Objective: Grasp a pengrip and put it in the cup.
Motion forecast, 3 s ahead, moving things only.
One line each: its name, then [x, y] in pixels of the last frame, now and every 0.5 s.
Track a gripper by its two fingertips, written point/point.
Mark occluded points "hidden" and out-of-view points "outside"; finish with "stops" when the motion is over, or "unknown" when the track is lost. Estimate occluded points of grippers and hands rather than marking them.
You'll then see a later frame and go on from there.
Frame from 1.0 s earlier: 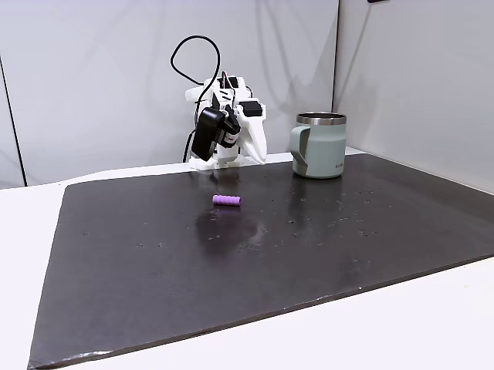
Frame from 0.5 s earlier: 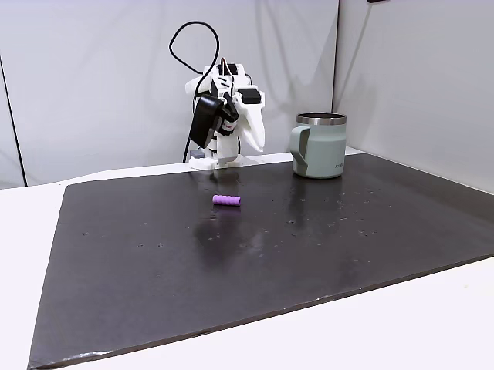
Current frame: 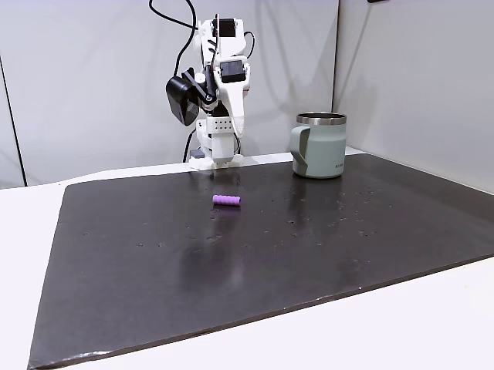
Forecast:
purple pen grip: [227, 200] [227, 200] [228, 198] [239, 173] hidden hidden hidden
white robot gripper: [239, 136]/[238, 137] [233, 169]/[232, 163] [230, 192]/[229, 188] [239, 177]/[237, 174] [266, 148]/[259, 147] [299, 127]/[283, 128] [333, 106]/[307, 110]

